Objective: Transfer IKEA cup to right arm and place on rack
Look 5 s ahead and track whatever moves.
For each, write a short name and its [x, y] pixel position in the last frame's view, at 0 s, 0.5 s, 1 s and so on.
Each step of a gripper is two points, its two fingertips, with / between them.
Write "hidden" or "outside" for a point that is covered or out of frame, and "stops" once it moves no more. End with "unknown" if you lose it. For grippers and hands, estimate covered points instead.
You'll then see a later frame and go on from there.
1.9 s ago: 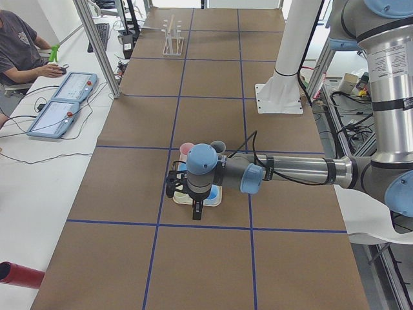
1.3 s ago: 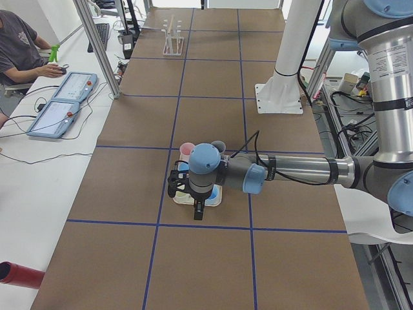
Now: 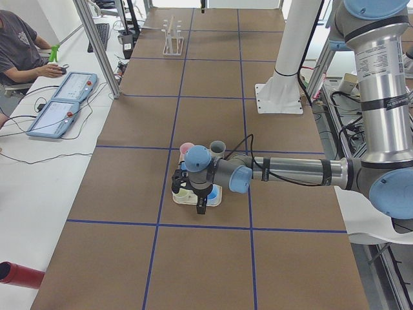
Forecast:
light blue cup: [212, 194] [212, 194] [212, 194] hidden hidden hidden hidden hidden [173, 112] hidden hidden
robot's left gripper: [203, 211]/[206, 191] [201, 216]/[205, 196] [200, 211]/[204, 192] [202, 210]/[206, 191] [206, 205]/[207, 198] [210, 197]/[210, 197] [202, 194]/[202, 194] [187, 157]/[187, 157] [178, 116]/[178, 115] [177, 93]/[177, 93] [177, 76]/[177, 76]
robot's right gripper: [204, 15]/[203, 10] [204, 17]/[203, 12] [204, 17]/[203, 13] [205, 18]/[203, 13] [205, 19]/[203, 15] [204, 22]/[202, 18] [201, 30]/[198, 26] [196, 35]/[193, 32] [190, 40]/[187, 39] [188, 44]/[187, 45] [190, 40]/[191, 45]

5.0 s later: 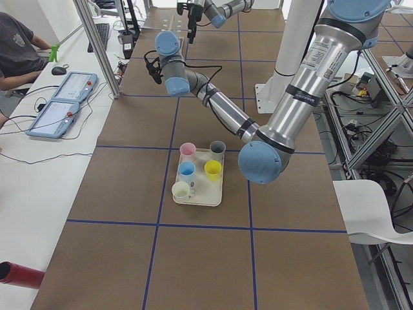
light blue cup: hidden hidden [179, 41] [181, 35] [184, 28] [186, 27] [188, 26] [190, 25] stops
robot's left gripper: [177, 75]/[177, 75] [180, 58]/[180, 57] [184, 49]/[184, 49] [189, 36]/[189, 36] [192, 32]/[192, 32] [193, 30]/[193, 30] [196, 29]/[196, 29] [199, 29]/[199, 29] stops
robot's right gripper: [190, 40]/[191, 45] [192, 35]/[195, 43] [192, 28]/[196, 40] [191, 25]/[194, 40] [190, 22]/[192, 38] [193, 18]/[194, 37] stops

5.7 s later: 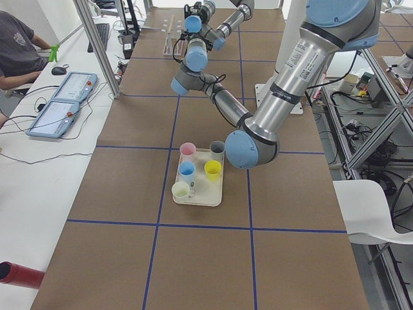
light blue cup: [193, 24] [187, 18] [180, 12] [178, 7] [181, 5] [182, 4] [183, 5] [185, 7] [185, 10] [182, 13] [180, 17]
robot's left gripper: [206, 39]/[188, 32] [200, 57]/[184, 47] [197, 66]/[182, 55] [195, 70]/[180, 59] [194, 72]/[179, 62] [193, 76]/[178, 65] [190, 83]/[176, 71] [181, 104]/[171, 87] [177, 121]/[170, 103] stops
robot's right gripper: [194, 18]/[194, 31] [188, 21]/[188, 32] [178, 12]/[178, 19] [180, 3]/[181, 7] [182, 3]/[184, 6] [182, 4]/[183, 3] [185, 4]/[184, 1] [189, 8]/[188, 4] [184, 10]/[184, 6] [181, 13]/[180, 9] [181, 17]/[180, 13]

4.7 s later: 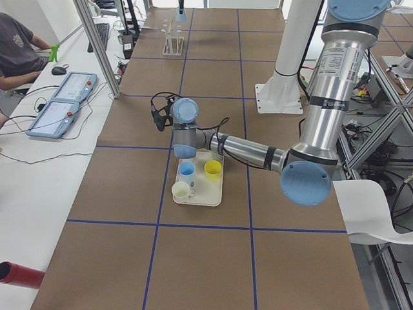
light blue cup: [181, 15] [180, 18] [180, 20] [180, 23] [180, 26] stops
robot's left gripper: [177, 123]/[170, 104] [178, 124]/[170, 106] [178, 125]/[170, 106] [178, 125]/[171, 107] [177, 135]/[172, 116] [177, 162]/[176, 143] [171, 189]/[173, 169] [173, 214]/[176, 194] [174, 213]/[176, 193] [179, 211]/[181, 192] [181, 209]/[183, 193]

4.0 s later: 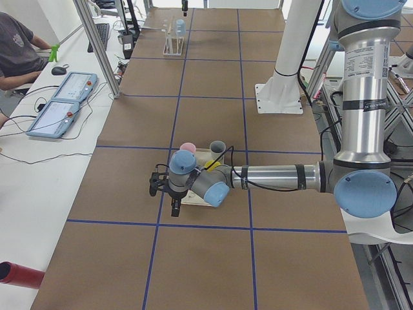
pale cream cup: hidden hidden hidden [181, 191] [181, 186] [178, 183] [175, 155] hidden hidden hidden [204, 37]
robot's left gripper: [174, 213]/[176, 193] [179, 211]/[181, 192] [181, 209]/[183, 194] [182, 199]/[183, 198] [184, 192]/[184, 191] [178, 189]/[178, 188] [175, 161]/[175, 160] [176, 115]/[176, 114] [181, 78]/[181, 77] [195, 60]/[195, 60] [205, 47]/[205, 46]
robot's right gripper: [186, 18]/[184, 13] [186, 18]/[184, 13] [186, 18]/[184, 13] [190, 16]/[189, 12] [191, 16]/[189, 12] [191, 16]/[189, 12] [192, 22]/[191, 19] [195, 29]/[195, 29] [199, 31]/[199, 33] [201, 25]/[200, 31] [207, 17]/[207, 29]

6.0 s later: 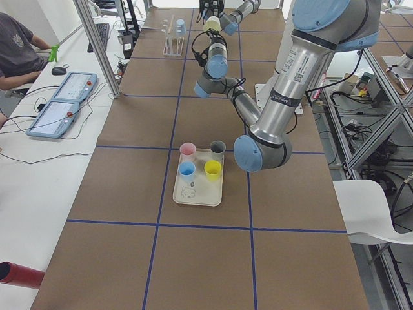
pale cream cup: [212, 25] [215, 22] [215, 20] [214, 21] [214, 21] [215, 21] [214, 21] [214, 21] [209, 23] [200, 26] [194, 28]
robot's left gripper: [217, 34]/[217, 33] [221, 29]/[221, 28] [221, 28]/[220, 28] [218, 30]/[218, 30] [219, 30]/[219, 29] [220, 29]/[220, 29] [219, 29]/[219, 28] [221, 31]/[217, 27] [220, 37]/[209, 24] [206, 54]/[197, 38] [180, 72]/[174, 52]
robot's right gripper: [215, 11]/[215, 29] [213, 11]/[213, 29] [216, 11]/[216, 30] [217, 11]/[216, 29] [216, 12]/[216, 29] [216, 12]/[216, 29] [217, 15]/[217, 28] [217, 14]/[217, 27] [217, 13]/[216, 26] [208, 15]/[207, 26] [194, 23]/[193, 30]

